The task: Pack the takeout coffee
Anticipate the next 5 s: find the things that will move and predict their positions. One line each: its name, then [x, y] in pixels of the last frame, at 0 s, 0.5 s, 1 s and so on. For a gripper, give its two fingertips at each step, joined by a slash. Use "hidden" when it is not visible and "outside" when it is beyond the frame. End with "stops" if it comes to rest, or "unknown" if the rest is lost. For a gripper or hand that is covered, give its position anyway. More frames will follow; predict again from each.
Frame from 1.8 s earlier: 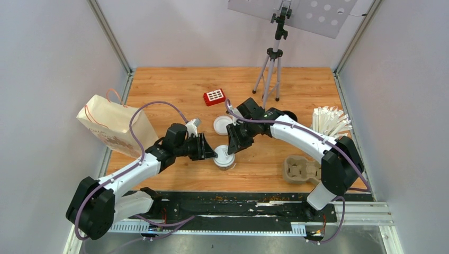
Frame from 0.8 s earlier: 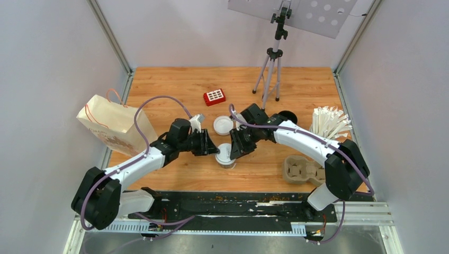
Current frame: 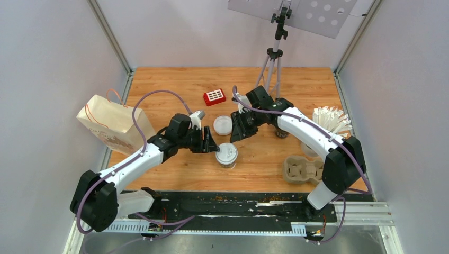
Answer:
dark coffee cup: [227, 157] [228, 156] [229, 162] [240, 173] [239, 184] [229, 195] hidden hidden [213, 192] [222, 184] [218, 167]
white cup lid: [227, 153] [228, 152] [231, 159] [254, 178] [262, 188] stops
robot's left gripper: [211, 149]/[219, 149] [211, 156]/[217, 155] [213, 152]/[219, 151] [210, 152]/[217, 152] [213, 153]/[219, 154] [226, 161]/[235, 166] [223, 185]/[231, 198] [218, 187]/[225, 201] [218, 188]/[224, 198] [219, 181]/[219, 181] [204, 150]/[204, 150]
robot's right gripper: [231, 141]/[236, 140] [229, 145]/[235, 143] [233, 153]/[238, 152] [232, 153]/[237, 153] [246, 158]/[258, 157] [253, 161]/[264, 161] [252, 159]/[266, 158] [252, 159]/[266, 158] [252, 157]/[266, 157] [252, 159]/[265, 158] [257, 176]/[266, 177]

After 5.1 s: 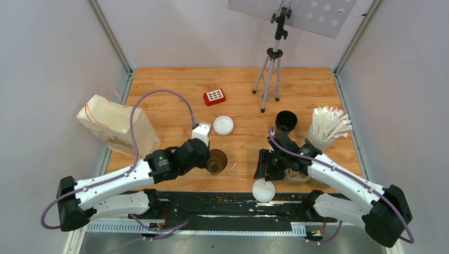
dark coffee cup: [216, 162] [219, 163] [226, 166] stops
white cup lid: [263, 190] [263, 190] [263, 190] [262, 188] [263, 185] [263, 185] [264, 183] [263, 174] [257, 162] [236, 152] [224, 156]
robot's left gripper: [209, 154]/[209, 154] [212, 155]/[213, 155] [211, 155]/[217, 155] [205, 150]/[213, 151] [203, 147]/[212, 148] [198, 145]/[208, 146] [197, 145]/[207, 146] [197, 145]/[206, 146] [198, 141]/[213, 149] [209, 142]/[219, 163] [220, 145]/[224, 170]
robot's right gripper: [254, 178]/[264, 179] [250, 184]/[259, 186] [250, 183]/[255, 183] [251, 182]/[255, 182] [251, 176]/[252, 176] [251, 176]/[257, 176] [253, 179]/[257, 180] [255, 177]/[256, 177] [249, 158]/[249, 158] [233, 153]/[234, 153] [224, 158]/[225, 157]

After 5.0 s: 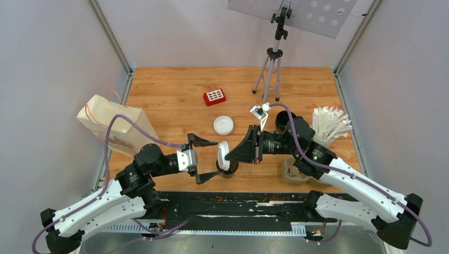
white cup lid: [224, 156] [223, 156] [222, 156] [218, 151] [224, 150] [230, 157] [228, 160] [228, 162] stops
robot's left gripper: [219, 144]/[224, 170] [220, 146]/[224, 170] [219, 146]/[223, 168] [209, 141]/[218, 159] [213, 141]/[224, 156] [223, 150]/[233, 164] [220, 153]/[231, 168] [220, 157]/[230, 172] [220, 156]/[230, 172] [220, 155]/[230, 173] [211, 131]/[228, 144]
robot's right gripper: [225, 157]/[225, 157] [224, 159]/[224, 158] [223, 159]/[224, 158] [231, 159]/[237, 154] [247, 155]/[263, 150] [258, 152]/[275, 148] [260, 152]/[277, 147] [261, 151]/[278, 146] [261, 151]/[278, 146] [260, 151]/[278, 146] [255, 154]/[273, 148]

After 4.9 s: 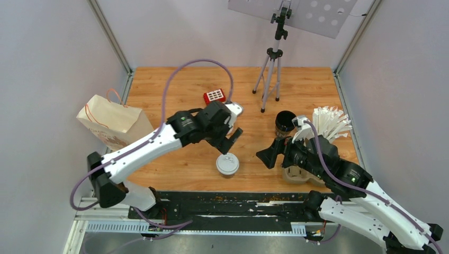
robot's left gripper: [213, 133]/[230, 147] [204, 147]/[220, 155] [209, 155]/[221, 158] [212, 157]/[221, 160] [215, 159]/[221, 162] [216, 160]/[222, 162] [219, 159]/[225, 162] [221, 160]/[226, 161] [217, 163]/[224, 163] stops
robot's right gripper: [256, 154]/[274, 148] [240, 159]/[252, 154] [237, 159]/[246, 156] [236, 162]/[243, 159] [236, 160]/[242, 157] [234, 162]/[239, 160] [233, 160]/[240, 158] [233, 159]/[237, 157] [232, 162]/[234, 161] stops

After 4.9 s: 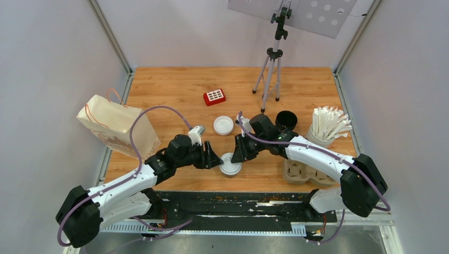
robot's left gripper: [215, 161]/[222, 161] [217, 161]/[221, 162] [219, 162]/[222, 162] [216, 164]/[218, 164] [211, 166]/[217, 165] [207, 162]/[217, 161] [213, 151]/[222, 153] [213, 155]/[220, 158] [215, 157]/[220, 158] [215, 159]/[220, 159] [213, 162]/[220, 162]
robot's right gripper: [231, 162]/[233, 161] [231, 161]/[232, 161] [230, 162]/[232, 161] [228, 161]/[229, 160] [224, 161]/[226, 160] [226, 158]/[234, 156] [231, 165]/[241, 168] [228, 165]/[235, 168] [229, 166]/[235, 168] [230, 161]/[235, 161] [231, 157]/[239, 157]

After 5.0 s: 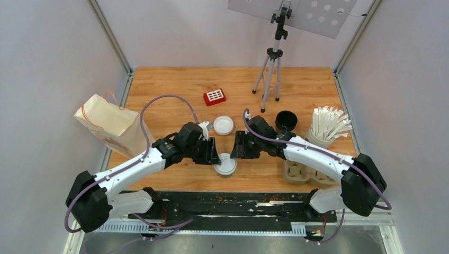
dark coffee cup: [225, 166] [225, 166] [225, 166] [225, 166] [225, 166] [225, 166] [225, 165] [226, 165] [226, 164] [226, 163] [237, 149]
white cup lid: [225, 164] [225, 164] [225, 164] [225, 164] [225, 164] [225, 164] [225, 164] [225, 163] [225, 162] [226, 161] [237, 146]
robot's left gripper: [213, 162]/[220, 162] [211, 159]/[220, 160] [211, 157]/[218, 158] [210, 158]/[216, 158] [210, 158]/[215, 158] [212, 157]/[217, 158] [210, 145]/[219, 146] [184, 121]/[202, 127] [173, 131]/[191, 136] stops
robot's right gripper: [231, 156]/[240, 157] [230, 156]/[231, 155] [226, 163]/[227, 163] [225, 163]/[227, 163] [225, 163]/[226, 163] [225, 163]/[227, 163] [226, 159]/[235, 155] [219, 164]/[234, 151] [219, 169]/[234, 155] [220, 167]/[234, 154] [228, 153]/[243, 144]

